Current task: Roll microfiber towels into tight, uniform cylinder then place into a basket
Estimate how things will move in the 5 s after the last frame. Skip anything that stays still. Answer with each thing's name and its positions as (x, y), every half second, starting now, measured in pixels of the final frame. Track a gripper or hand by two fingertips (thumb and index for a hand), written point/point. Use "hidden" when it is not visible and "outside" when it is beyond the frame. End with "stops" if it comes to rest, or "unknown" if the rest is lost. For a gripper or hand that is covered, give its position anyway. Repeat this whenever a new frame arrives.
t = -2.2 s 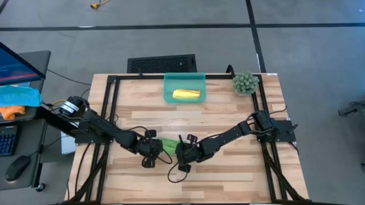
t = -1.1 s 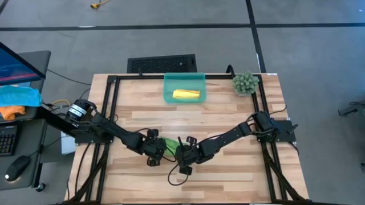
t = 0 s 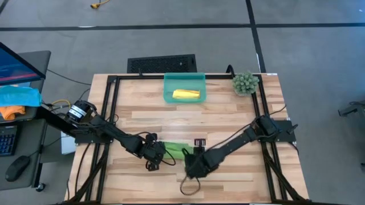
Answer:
green microfiber towel: (173, 150) (173, 150) (172, 150) (172, 150) (172, 150) (172, 150) (171, 150) (171, 150) (172, 149) (171, 154) (171, 159)
robot's right gripper: (195, 158)/(195, 151) (186, 168)/(184, 162) (184, 162)/(182, 154) (187, 155)/(185, 148) (184, 154)/(184, 153) (184, 154)/(184, 153) (184, 154)/(184, 153) (184, 155)/(184, 153) (185, 157)/(185, 155) (182, 164)/(182, 163) (182, 174)/(181, 172)

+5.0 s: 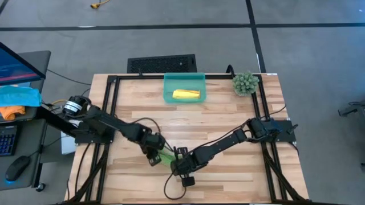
robot's left gripper: (153, 157)/(153, 157) (154, 154)/(154, 154) (155, 155)/(155, 155) (155, 156)/(155, 156) (155, 156)/(155, 156) (155, 156)/(155, 156) (154, 156)/(155, 157) (154, 156)/(155, 160) (153, 149)/(154, 153) (159, 159)/(159, 163) (161, 152)/(161, 156)
robot's right gripper: (182, 174)/(181, 172) (181, 176)/(180, 174) (181, 176)/(181, 173) (188, 175)/(187, 168) (177, 180)/(175, 175) (177, 166)/(177, 163) (180, 166)/(180, 163) stops

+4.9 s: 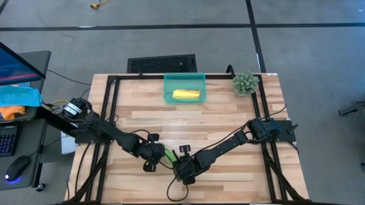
robot's right gripper: (181, 166)/(181, 163) (181, 166)/(181, 163) (182, 166)/(181, 163) (183, 165)/(182, 163) (185, 166)/(184, 159) (189, 165)/(188, 159) (203, 159)/(202, 154) (213, 154)/(213, 149) (198, 158)/(198, 153) (187, 166)/(188, 156) (182, 167)/(184, 158)

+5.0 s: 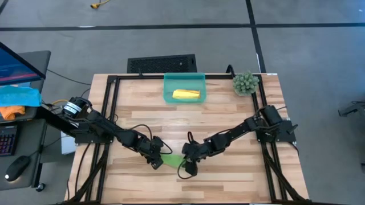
green microfiber towel: (175, 161) (174, 160) (173, 160) (173, 158) (173, 158) (173, 158) (174, 154) (175, 149) (176, 143) (180, 120) (183, 95)
robot's left gripper: (157, 157)/(159, 161) (158, 157)/(160, 160) (159, 156)/(161, 161) (160, 153)/(162, 160) (155, 145)/(158, 153) (156, 147)/(160, 154) (159, 149)/(162, 154) (164, 153)/(164, 154) (165, 141)/(166, 142) (171, 120)/(171, 121) (172, 95)/(172, 95)
robot's right gripper: (182, 167)/(184, 158) (186, 166)/(187, 159) (188, 162)/(188, 161) (188, 162)/(188, 161) (188, 162)/(189, 161) (188, 162)/(189, 161) (188, 162)/(189, 161) (189, 161)/(189, 160) (193, 145)/(193, 144) (194, 122)/(194, 121) (197, 97)/(198, 96)

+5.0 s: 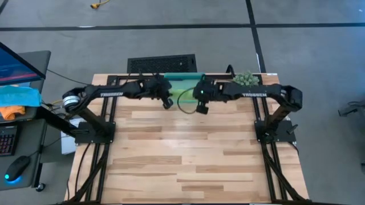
green microfiber towel: (183, 95) (185, 84) stops
hand on the right: outside outside (216, 203)/(220, 196) (212, 200)/(217, 192) (212, 197)/(218, 188) outside outside outside outside outside outside
robot's left gripper: (172, 95)/(172, 95) (174, 81)/(174, 82) (172, 79)/(172, 80) (170, 80)/(170, 81) (170, 80)/(172, 82) (168, 78)/(173, 83) (164, 74)/(168, 80) (163, 96)/(166, 103) (157, 121)/(157, 123) (149, 126)/(149, 126) (146, 127)/(146, 127)
robot's right gripper: (197, 97)/(198, 96) (199, 82)/(200, 81) (197, 82)/(197, 81) (195, 82)/(195, 81) (195, 84)/(196, 80) (196, 84)/(198, 77) (200, 86)/(202, 79) (206, 110)/(207, 104) (211, 124)/(211, 119) (222, 116)/(222, 111) (225, 117)/(225, 111)

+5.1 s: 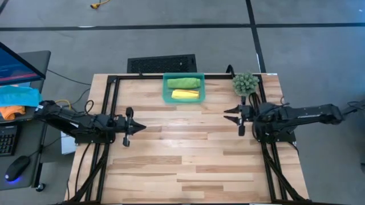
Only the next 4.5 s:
hand on the left: outside outside outside outside outside outside outside outside (26, 174)/(25, 169) (30, 167)/(30, 163)
robot's left gripper: (146, 127)/(146, 127) (146, 123)/(146, 123) (142, 119)/(142, 119) (140, 117)/(140, 117) (141, 123)/(141, 123) (140, 133)/(140, 133) stops
robot's right gripper: (223, 117)/(224, 112) (232, 104)/(234, 99) (230, 101)/(233, 97) (232, 97)/(234, 94) stops

